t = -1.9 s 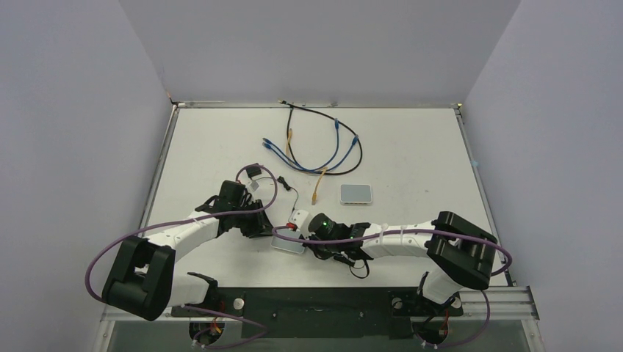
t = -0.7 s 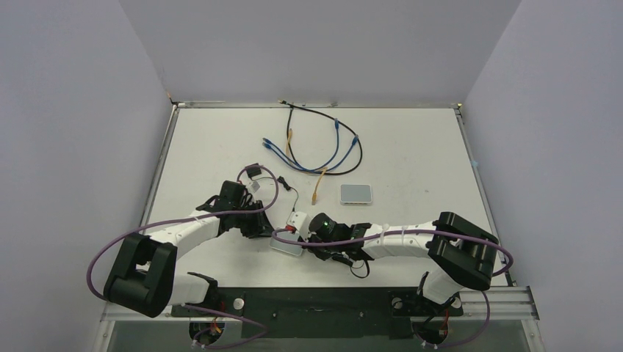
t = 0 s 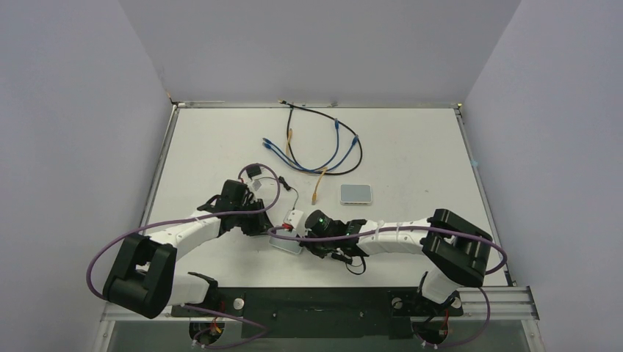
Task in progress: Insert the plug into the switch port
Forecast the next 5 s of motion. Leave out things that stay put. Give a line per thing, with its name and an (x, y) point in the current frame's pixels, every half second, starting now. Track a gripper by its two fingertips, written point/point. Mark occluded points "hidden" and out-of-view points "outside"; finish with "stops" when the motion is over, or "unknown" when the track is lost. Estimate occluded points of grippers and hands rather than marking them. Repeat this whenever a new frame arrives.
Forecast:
robot's left gripper: (273, 232)/(276, 231) (273, 231)/(276, 230) (273, 231)/(276, 230) (274, 231)/(277, 230) (274, 230)/(277, 229) (275, 230)/(277, 229) (275, 229)/(278, 229) (279, 224)/(281, 224) (283, 217)/(285, 217) (280, 229)/(283, 229) (283, 230)/(285, 230)
robot's right gripper: (308, 248)/(309, 245) (309, 243)/(310, 241) (309, 242)/(310, 240) (309, 242)/(310, 239) (309, 240)/(310, 238) (309, 237)/(310, 235) (308, 242)/(309, 240) (298, 257)/(298, 254) (300, 253)/(300, 251) (312, 244)/(313, 241) (314, 245)/(314, 243)

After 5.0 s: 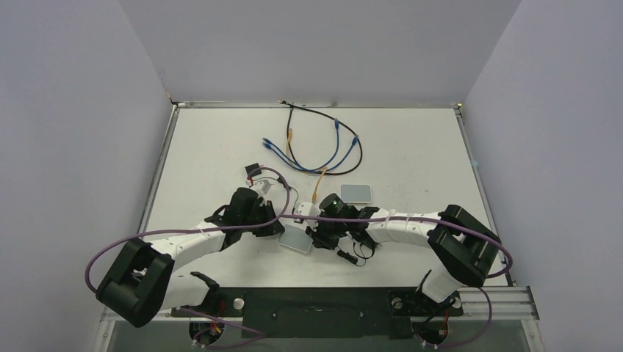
white network switch: (296, 239) (296, 241) (293, 243) (293, 243) (293, 243) (293, 243) (292, 243) (291, 242) (287, 242) (281, 244) (276, 247)
black power adapter with cord and plug: (356, 248) (356, 247) (355, 243) (355, 243) (355, 243) (355, 243) (353, 240) (350, 235) (337, 224) (311, 207) (284, 201)
robot's left gripper: (283, 230)/(285, 230) (279, 236)/(284, 235) (268, 238)/(279, 235) (263, 229)/(276, 226) (267, 228)/(278, 225) (269, 228)/(281, 226) (270, 228)/(281, 225) (269, 227)/(280, 224) (268, 226)/(279, 223) (266, 224)/(277, 221) (267, 223)/(276, 219)
robot's right gripper: (314, 245)/(315, 243) (313, 244)/(314, 241) (311, 223)/(315, 215) (341, 191)/(362, 185) (361, 217)/(383, 216) (366, 239)/(388, 239) (365, 243)/(384, 242) (362, 237)/(373, 236) (352, 218)/(363, 215) (322, 197)/(332, 192) (291, 191)/(299, 183)

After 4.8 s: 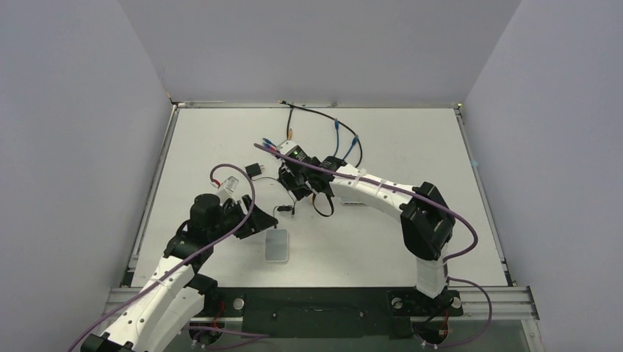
black power adapter with cord and plug: (289, 201) (274, 201) (260, 209) stops
robot's left gripper: (266, 224)/(276, 220) (268, 221)/(277, 216) (266, 218)/(274, 213) (265, 217)/(274, 212) (265, 216)/(274, 212) (267, 223)/(275, 219) (265, 244)/(274, 239) (259, 251)/(271, 245) (251, 257)/(265, 250) (261, 250)/(274, 243) (257, 249)/(270, 242)
robot's right gripper: (299, 191)/(308, 184) (275, 196)/(280, 187) (262, 205)/(267, 197) (262, 205)/(272, 191) (289, 179)/(306, 163) (317, 167)/(345, 154) (324, 183)/(351, 171) (319, 194)/(345, 180) (320, 197)/(346, 182) stops

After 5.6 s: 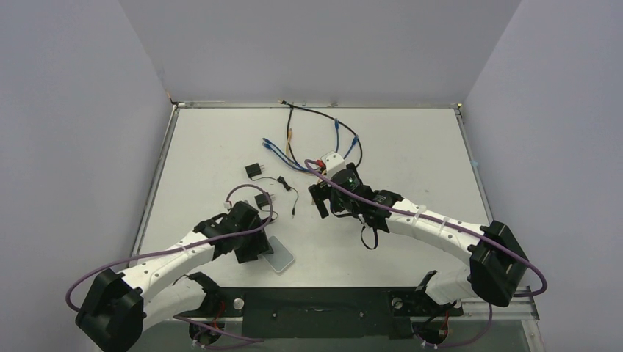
white network switch: (277, 255) (287, 252) (296, 251) (304, 250) stops
black power adapter with cord and plug: (263, 210) (267, 205) (274, 200) stops
orange ethernet cable: (308, 167) (308, 167) (308, 167) (308, 167) (308, 167) (308, 167) (308, 167) (308, 167) (307, 165) (312, 156) (328, 144)
blue ethernet cable: (310, 153) (310, 153) (310, 153) (310, 153) (310, 153) (310, 153) (310, 153) (310, 153) (310, 154) (313, 147) (319, 141)
robot's left gripper: (257, 256)/(271, 250) (270, 250)/(282, 247) (282, 245)/(291, 244) (290, 242)/(298, 242) (287, 236)/(297, 237) (270, 218)/(284, 218) stops
robot's right gripper: (319, 203)/(344, 187) (318, 205)/(343, 189) (330, 198)/(356, 185) (331, 177)/(355, 165) (325, 178)/(345, 153) (332, 189)/(336, 160) (331, 194)/(327, 169) (324, 188)/(319, 167) (321, 179)/(321, 176) (328, 160)/(328, 157) (339, 138)/(339, 135)

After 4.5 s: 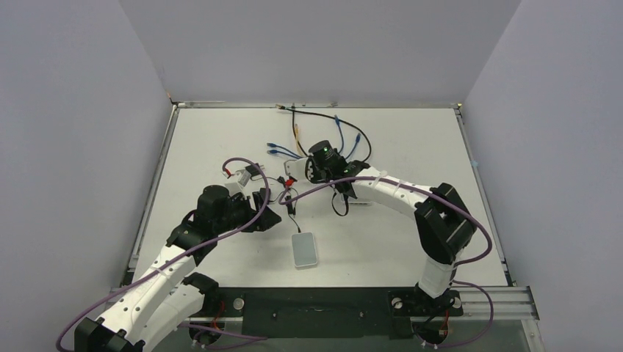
orange ethernet cable: (312, 156) (329, 143) (345, 118) (360, 109) (350, 160) (335, 179) (324, 191) (313, 201) (309, 202) stops
blue ethernet cable: (313, 147) (319, 141) (326, 138) (339, 136) stops
robot's left gripper: (266, 217)/(280, 217) (266, 217)/(280, 217) (266, 217)/(279, 217) (267, 217)/(280, 217) (274, 214)/(286, 214) (286, 205)/(293, 207) (291, 205)/(293, 209) stops
robot's right gripper: (329, 157)/(329, 154) (339, 136)/(339, 134) (357, 109)/(356, 107) (378, 116)/(377, 113) (376, 161)/(377, 158) (361, 191)/(362, 188) (339, 205)/(340, 202) (330, 208)/(331, 205) (325, 212)/(325, 209) stops

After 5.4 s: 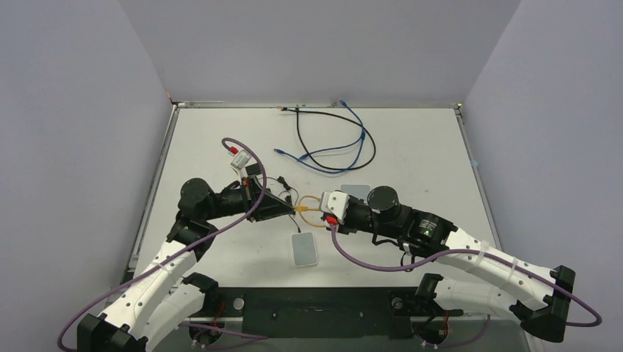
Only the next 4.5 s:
orange ethernet cable: (310, 210) (310, 210) (311, 204) (310, 202) (311, 201) (311, 201) (313, 199) (337, 183) (386, 165) (413, 178)
robot's right gripper: (321, 217)/(324, 203) (319, 212)/(321, 195) (307, 221)/(306, 208) (305, 221)/(304, 210) (303, 217)/(302, 209) (301, 219)/(300, 211) (302, 216)/(302, 211) (330, 182)/(331, 177) (380, 152)/(383, 148) (370, 180)/(372, 175)

